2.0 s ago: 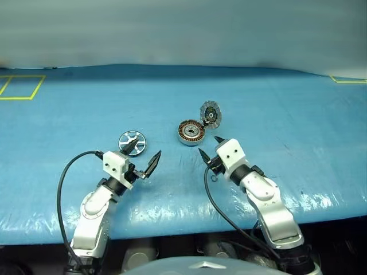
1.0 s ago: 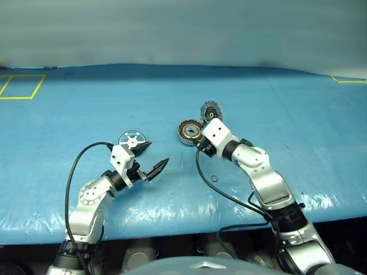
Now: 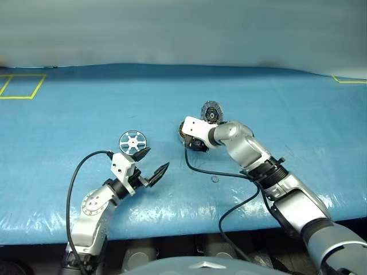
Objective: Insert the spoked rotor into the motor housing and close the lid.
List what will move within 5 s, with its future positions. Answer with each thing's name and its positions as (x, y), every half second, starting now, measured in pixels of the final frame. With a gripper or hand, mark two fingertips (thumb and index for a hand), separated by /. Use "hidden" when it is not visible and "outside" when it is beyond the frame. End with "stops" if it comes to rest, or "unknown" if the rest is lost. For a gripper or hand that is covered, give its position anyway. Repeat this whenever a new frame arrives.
motor housing with copper windings: (192, 132) (191, 133) (186, 150) (181, 162) (181, 165) (182, 165) (182, 164) (182, 159) (166, 162) (139, 167) (112, 171)
round lid with circuit board: (212, 115) (208, 113) (199, 125) (188, 134) (187, 137) (189, 139) (203, 144) (178, 133) (154, 138) (120, 147) (85, 156)
left gripper: (151, 148)/(169, 162) (151, 149)/(169, 164) (150, 151)/(168, 167) (153, 154)/(169, 170) (155, 155)/(171, 172) (157, 156)/(173, 173) (161, 155)/(175, 175) (160, 156)/(175, 174) (160, 157)/(175, 176) (160, 157)/(175, 177) (160, 157)/(174, 178)
right gripper: (186, 142)/(194, 126) (188, 144)/(192, 132) (188, 160)/(187, 148) (188, 172)/(182, 161) (192, 176)/(191, 162) (199, 178)/(206, 161) (201, 175)/(211, 157) (200, 177)/(208, 159) stops
human hand: outside outside outside outside outside (175, 154)/(170, 151) (220, 154)/(217, 150) (194, 145)/(197, 148) (199, 143)/(199, 138) (217, 138)/(218, 133) (235, 133)/(237, 127)

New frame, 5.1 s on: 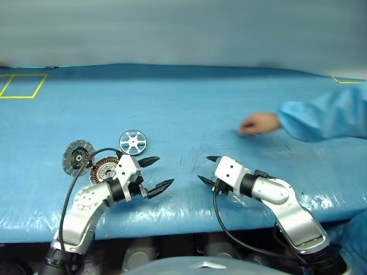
motor housing with copper windings: (107, 172) (107, 173) (108, 173) (108, 173) (106, 174) (111, 175) (134, 169) (157, 163) (177, 161) stops
round lid with circuit board: (79, 158) (78, 159) (78, 158) (77, 158) (77, 159) (83, 158) (114, 147) (145, 138) (173, 132) (179, 133) (185, 134)
left gripper: (160, 158)/(174, 179) (127, 151)/(132, 180) (107, 167)/(110, 200) (109, 167)/(112, 197) (111, 164)/(112, 190) (114, 168)/(112, 192) (136, 162)/(132, 185) (160, 157)/(153, 178) (180, 155)/(170, 174) (173, 157)/(170, 177) (166, 159)/(171, 180)
right gripper: (197, 175)/(206, 158) (193, 175)/(201, 157) (188, 178)/(196, 160) (188, 178)/(196, 161) (189, 179)/(198, 162) (187, 178)/(196, 161) (188, 179)/(199, 163) (191, 182)/(203, 166) (193, 183)/(205, 168) (195, 179)/(207, 164) (198, 176)/(210, 160)
human hand: (239, 132)/(241, 126) (342, 177)/(331, 173) outside outside outside outside outside outside outside outside outside

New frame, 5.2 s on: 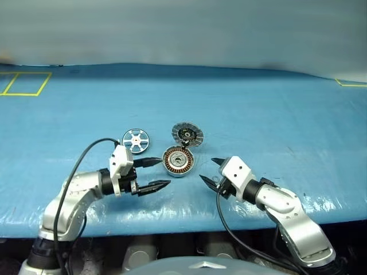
small metal ring: (216, 179) (216, 179) (216, 180) (215, 180) (197, 154) (178, 155) (177, 157) (176, 159) stops
left gripper: (163, 160)/(171, 181) (170, 166)/(178, 187) (173, 171)/(178, 194) (175, 176)/(178, 202) (173, 168)/(179, 192) (165, 165)/(173, 187) (162, 169)/(170, 191) (160, 171)/(168, 194) (160, 173)/(167, 196) stops
right gripper: (199, 175)/(211, 159) (207, 184)/(219, 171) (209, 183)/(217, 174) (210, 182)/(215, 177) (194, 156)/(198, 151) (175, 157)/(179, 151) (174, 160)/(178, 154) (173, 161)/(177, 156) (172, 162)/(176, 156) (171, 164)/(179, 153) (172, 159)/(177, 153)

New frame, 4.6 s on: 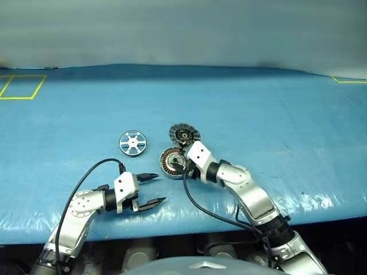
left gripper: (159, 175)/(166, 198) (160, 175)/(167, 197) (160, 175)/(167, 197) (160, 176)/(168, 199) (160, 176)/(168, 197) (159, 178)/(167, 199) (160, 178)/(168, 199) (162, 177)/(170, 198) (164, 175)/(173, 197) stops
right gripper: (171, 164)/(179, 152) (173, 158)/(176, 153) (171, 158)/(174, 155) (170, 160)/(173, 157) (170, 162)/(173, 160) (167, 159)/(169, 157) stops

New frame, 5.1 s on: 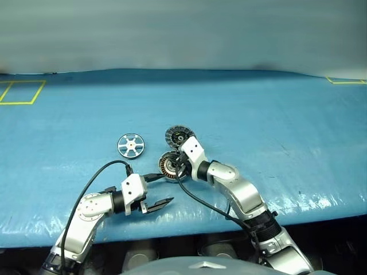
right gripper: (169, 159)/(171, 157) (170, 159)/(173, 156) (175, 167)/(177, 164) (173, 165)/(175, 163) (175, 162)/(176, 160) (173, 165)/(175, 162) stops

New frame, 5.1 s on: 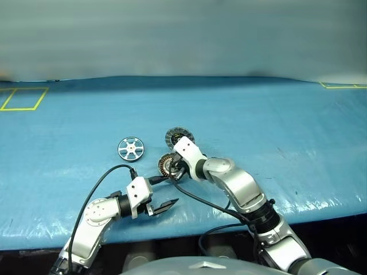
motor housing with copper windings: (173, 168) (173, 166) (173, 165) (173, 165) (173, 165) (172, 165) (172, 164) (173, 164) (174, 163) (175, 163) (179, 162)
round lid with circuit board: (180, 140) (185, 141) (189, 141) (189, 140) (189, 140) (189, 140) (188, 140) (189, 139) (190, 139) (191, 139) (197, 139)
spoked rotor: (131, 150) (130, 147) (130, 146) (130, 146) (129, 145) (129, 144) (129, 145) (131, 145) (147, 149) (167, 157) (174, 155)
small metal ring: (173, 166) (173, 164) (173, 163) (173, 163) (173, 163) (172, 163) (172, 162) (173, 162) (174, 162) (175, 161) (179, 160)
left gripper: (170, 177)/(179, 198) (160, 168)/(171, 189) (145, 151)/(157, 172) (124, 122)/(133, 142) (128, 131)/(132, 150) (130, 136)/(132, 154) (130, 137)/(132, 153) (133, 140)/(133, 150) (144, 143)/(145, 154) (164, 150)/(164, 162) (173, 148)/(172, 159)
right gripper: (170, 164)/(173, 162) (171, 164)/(173, 162) (172, 164)/(173, 162) (173, 164)/(174, 162) (172, 164)/(173, 161) (175, 163)/(176, 161) (176, 163)/(177, 161) (178, 161)/(180, 159) (185, 157)/(186, 155) (191, 157)/(193, 154) (193, 158)/(194, 155)

